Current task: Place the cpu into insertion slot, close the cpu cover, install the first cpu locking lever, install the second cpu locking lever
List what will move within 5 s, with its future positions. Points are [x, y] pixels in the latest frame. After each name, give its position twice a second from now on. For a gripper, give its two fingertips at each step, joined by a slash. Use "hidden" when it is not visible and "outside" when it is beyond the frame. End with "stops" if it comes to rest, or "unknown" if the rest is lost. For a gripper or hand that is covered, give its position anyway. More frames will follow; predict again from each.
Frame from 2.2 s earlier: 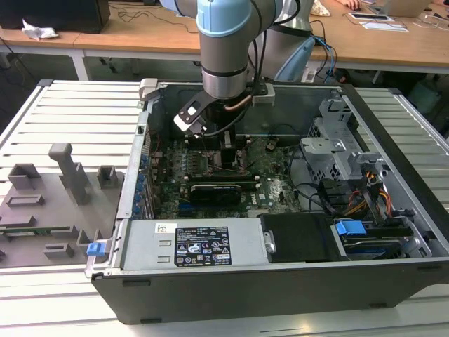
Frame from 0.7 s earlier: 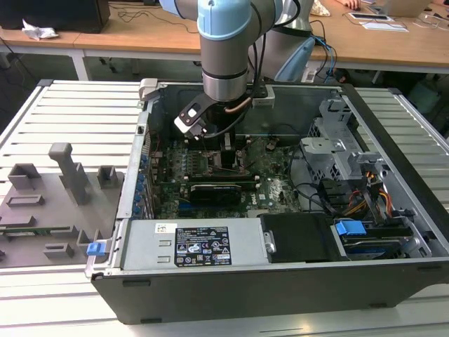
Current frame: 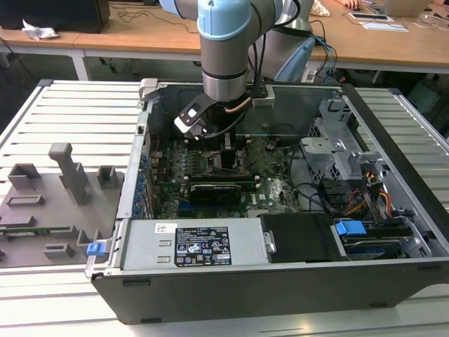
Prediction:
gripper: [227, 170]/[225, 154] [227, 170]/[225, 154] [227, 170]/[225, 153] [227, 168]/[226, 152] [227, 166]/[226, 150] [227, 162]/[226, 156] [227, 158]/[227, 158] stops

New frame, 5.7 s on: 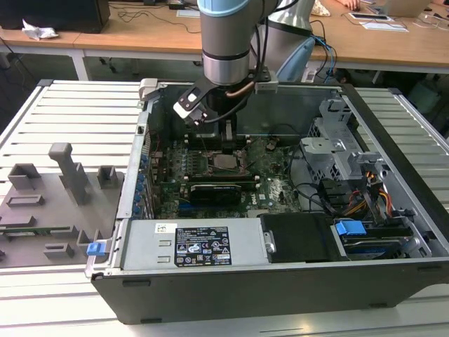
gripper: [227, 154]/[227, 154] [227, 152]/[227, 152] [228, 148]/[228, 148] [229, 142]/[229, 142] [231, 142]/[231, 141] [232, 139]/[232, 138] [233, 139]/[233, 138] [237, 136]/[237, 136] [245, 135]/[245, 135] [251, 135]/[251, 135] [256, 136]/[256, 136]

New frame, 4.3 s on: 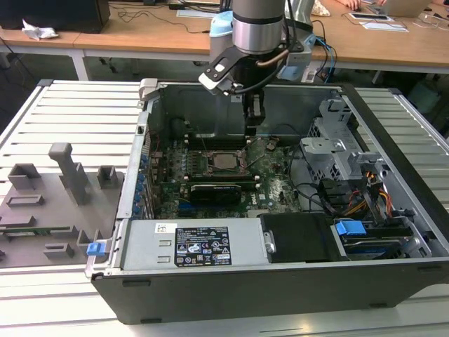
gripper: [249, 135]/[249, 135] [254, 136]/[254, 136] [257, 137]/[257, 136] [259, 137]/[259, 137] [261, 137]/[261, 137] [263, 137]/[263, 137] [268, 138]/[268, 138] [268, 140]/[268, 140] [268, 141]/[268, 140] [270, 141]/[270, 141] [272, 144]/[272, 144]

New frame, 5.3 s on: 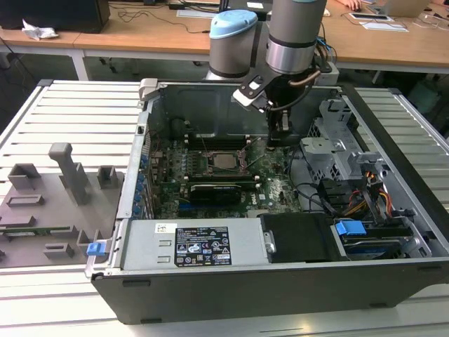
metal cpu cover frame: [253, 152] [252, 152] [252, 152] [251, 152] [245, 154] [238, 157] [230, 160] [226, 161] stops
gripper: [272, 146]/[272, 146] [273, 147]/[273, 147] [273, 149]/[273, 149] [267, 149]/[267, 149] [263, 149]/[263, 149] [256, 149]/[256, 149] [249, 149]/[249, 149] [246, 151]/[246, 151] [242, 152]/[242, 152] [238, 152]/[238, 152] [234, 153]/[234, 153]

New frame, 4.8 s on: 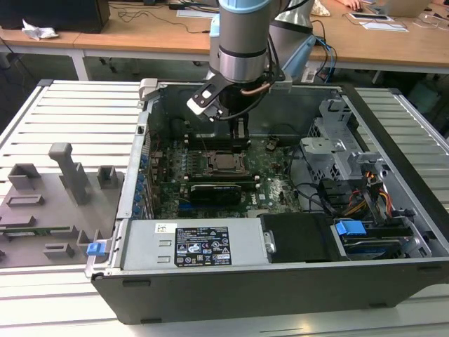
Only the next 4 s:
gripper: [236, 153]/[236, 152] [230, 154]/[230, 154] [229, 157]/[229, 157] [226, 157]/[226, 157] [225, 157]/[224, 157] [223, 157]/[223, 157] [219, 158]/[219, 158] [217, 162]/[217, 161] [219, 163]/[219, 163]

